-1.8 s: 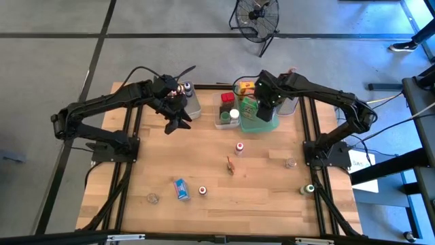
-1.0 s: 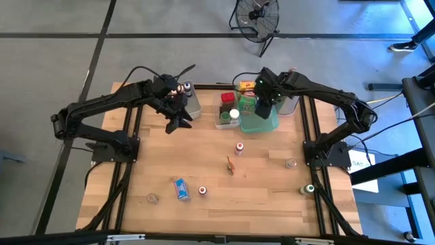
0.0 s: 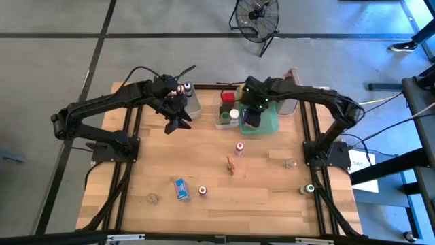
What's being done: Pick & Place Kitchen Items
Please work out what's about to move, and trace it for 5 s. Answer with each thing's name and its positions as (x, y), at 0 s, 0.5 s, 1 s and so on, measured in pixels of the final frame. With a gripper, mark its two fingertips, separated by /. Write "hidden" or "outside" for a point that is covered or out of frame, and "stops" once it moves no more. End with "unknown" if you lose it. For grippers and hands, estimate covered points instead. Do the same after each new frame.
robot's left gripper: (192, 122)/(191, 128) (191, 122)/(190, 129) (190, 123)/(189, 129) (180, 115)/(180, 123) (170, 118)/(168, 127) (168, 121)/(166, 130) (165, 146)/(159, 153) (178, 157)/(165, 165) (190, 145)/(182, 158) (188, 150)/(182, 164) (204, 169)/(199, 183)
robot's right gripper: (249, 116)/(250, 113) (244, 117)/(246, 110) (242, 111)/(245, 103) (238, 99)/(241, 89) (227, 103)/(229, 91) (222, 135)/(223, 123) (222, 163)/(223, 150) (225, 179)/(228, 165) (224, 186)/(226, 172) (232, 190)/(233, 175) (243, 210)/(241, 193)

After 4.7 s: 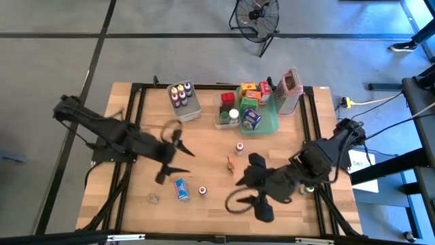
robot's left gripper: (195, 157)/(190, 171) (205, 171)/(201, 185) (205, 181)/(204, 194) (204, 182)/(204, 195) (202, 181)/(203, 193) (203, 183)/(203, 195) (205, 181)/(205, 193) (206, 185)/(206, 197) (206, 185)/(206, 195) (206, 186)/(206, 193) (207, 165)/(208, 172)
robot's right gripper: (237, 201)/(236, 185) (249, 214)/(245, 198) (259, 227)/(254, 210) (265, 234)/(259, 217) (265, 233)/(259, 215) (265, 232)/(259, 215) (265, 229)/(259, 212) (265, 228)/(260, 211) (265, 227)/(260, 210) (266, 227)/(261, 210) (269, 228)/(264, 211)

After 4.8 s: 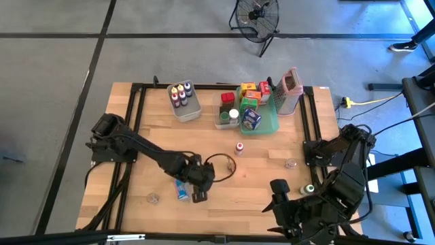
robot's left gripper: (206, 178)/(207, 185) (197, 133)/(199, 140) (194, 103)/(197, 109) (195, 93)/(198, 97) (193, 92)/(198, 96) (192, 89)/(197, 93) (192, 91)/(196, 94) stops
robot's right gripper: (268, 230)/(263, 213) (265, 218)/(262, 201) (268, 198)/(267, 182) (273, 185)/(273, 169) (274, 180)/(274, 164) (273, 178)/(274, 163) stops

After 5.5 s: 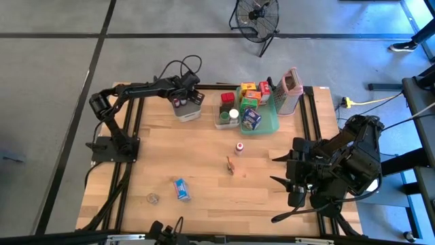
robot's left gripper: (189, 91)/(195, 94) (188, 91)/(194, 94) (191, 92)/(197, 95) (189, 87)/(196, 90) (191, 82)/(197, 86) (192, 85)/(199, 91) (199, 101)/(205, 110) (203, 136)/(203, 149) (217, 155)/(216, 171) (225, 150)/(223, 165) (228, 151)/(223, 164)
robot's right gripper: (271, 176)/(273, 160) (271, 176)/(273, 160) (271, 176)/(273, 160) (271, 176)/(273, 160) (271, 177)/(272, 161) (271, 184)/(272, 168) (269, 194)/(268, 177) (267, 199)/(266, 183) (266, 213)/(264, 196) (268, 216)/(266, 199) (263, 200)/(262, 184)

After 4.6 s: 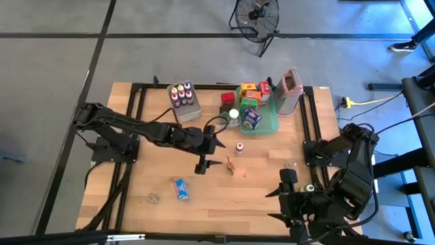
red-brown seasoning packet: (230, 166) (230, 166) (230, 166) (230, 166) (230, 166) (230, 166) (230, 166) (219, 143) (211, 110) (213, 97) (217, 97)
robot's left gripper: (225, 148)/(222, 163) (228, 150)/(224, 163) (232, 152)/(225, 164) (234, 154)/(226, 166) (235, 156)/(228, 168) (233, 161)/(229, 167) (230, 167)/(230, 167) (223, 152)/(223, 152) (209, 101)/(209, 101) (214, 94)/(214, 94) (217, 95)/(217, 95)
robot's right gripper: (268, 213)/(266, 196) (261, 197)/(261, 181) (257, 188)/(257, 173) (256, 184)/(256, 169) (254, 182)/(254, 167) (254, 182)/(254, 167) (255, 182)/(255, 167) (258, 184)/(257, 169) (260, 181)/(259, 166) (260, 178)/(260, 163) (261, 176)/(261, 161)

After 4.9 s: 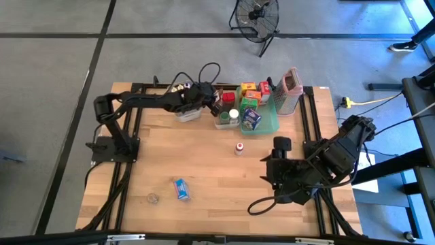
robot's left gripper: (217, 96)/(217, 96) (215, 94)/(215, 94) (217, 99)/(217, 99) (218, 99)/(219, 100) (218, 99)/(220, 102) (218, 98)/(222, 102) (210, 100)/(213, 105) (191, 114)/(192, 120) (183, 131)/(183, 137) (192, 139)/(193, 147) (196, 147)/(197, 157)
robot's right gripper: (261, 176)/(261, 161) (260, 173)/(261, 158) (260, 171)/(261, 156) (260, 171)/(261, 156) (260, 171)/(261, 156) (260, 173)/(260, 158) (259, 175)/(260, 160) (261, 178)/(261, 163) (266, 194)/(264, 178) (265, 218)/(262, 201) (260, 214)/(259, 197)

